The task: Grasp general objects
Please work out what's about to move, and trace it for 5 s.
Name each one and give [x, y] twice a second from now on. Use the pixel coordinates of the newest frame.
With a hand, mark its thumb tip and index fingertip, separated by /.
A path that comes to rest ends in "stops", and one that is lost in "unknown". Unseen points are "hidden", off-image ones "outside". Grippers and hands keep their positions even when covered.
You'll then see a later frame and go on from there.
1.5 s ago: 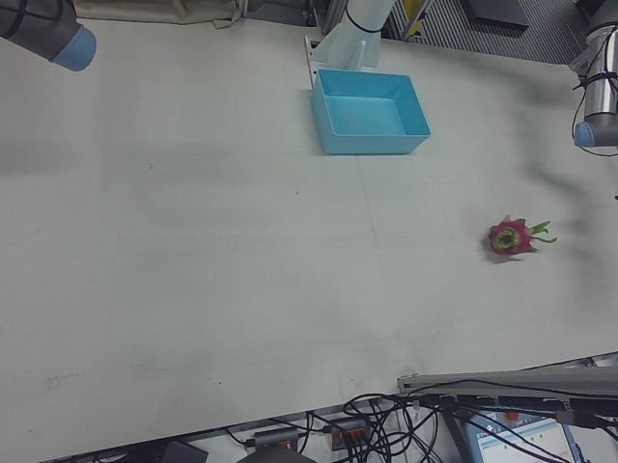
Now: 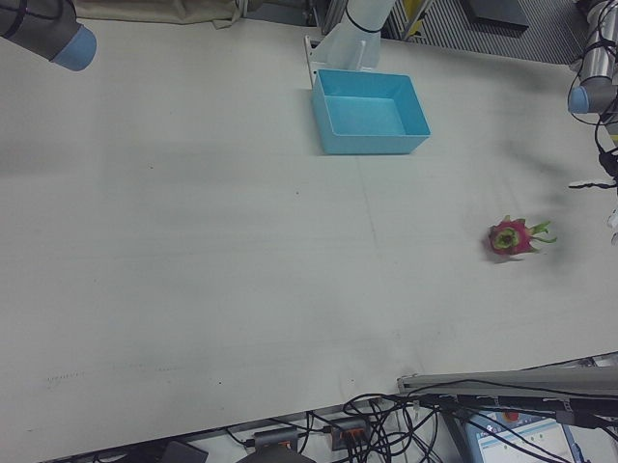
pink dragon fruit: [513, 237] [513, 237] [513, 237] [513, 237] [513, 237] [511, 235] [510, 233] [507, 230] [505, 228] [501, 226] [497, 225]
five-fingered robot hand: [570, 186]/[609, 225] [539, 193]/[571, 234] [508, 200]/[533, 243] [494, 206]/[513, 248] [487, 210]/[501, 252] [490, 208]/[498, 250] [492, 207]/[496, 249] [495, 209]/[496, 247] [498, 211]/[497, 246] [496, 208]/[499, 243] [493, 206]/[502, 241]

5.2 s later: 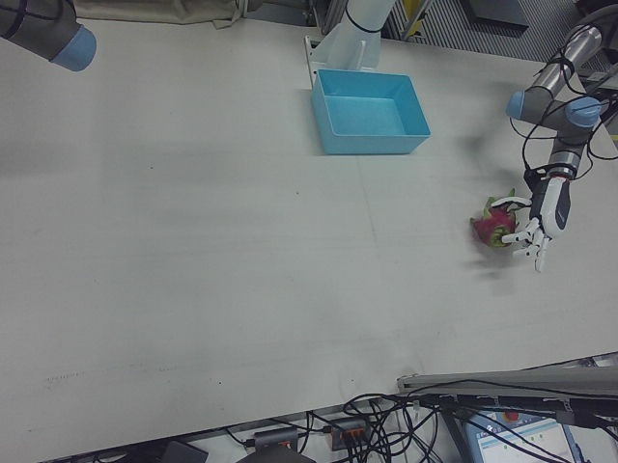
pink dragon fruit: [495, 225] [495, 225] [495, 225] [496, 224] [496, 223] [494, 215] [491, 208] [492, 194] [493, 177] [458, 142] [406, 98]
five-fingered robot hand: [492, 205]/[503, 240] [489, 201]/[500, 245] [485, 198]/[496, 250] [483, 204]/[490, 246] [482, 211]/[484, 240] [478, 205]/[482, 231] [474, 200]/[479, 223] [477, 183]/[479, 204] [484, 160]/[480, 181] [453, 124]/[442, 142] [402, 81]/[385, 96]

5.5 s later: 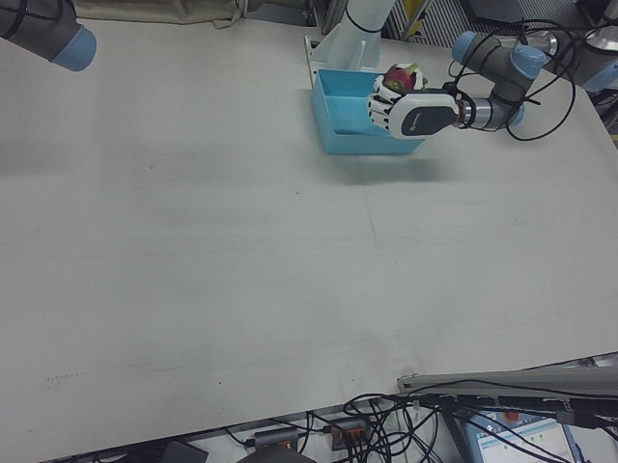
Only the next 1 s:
pink dragon fruit: [400, 83] [380, 91] [361, 99]
five-fingered robot hand: [397, 67]/[379, 79] [408, 63]/[375, 82] [418, 59]/[372, 84]

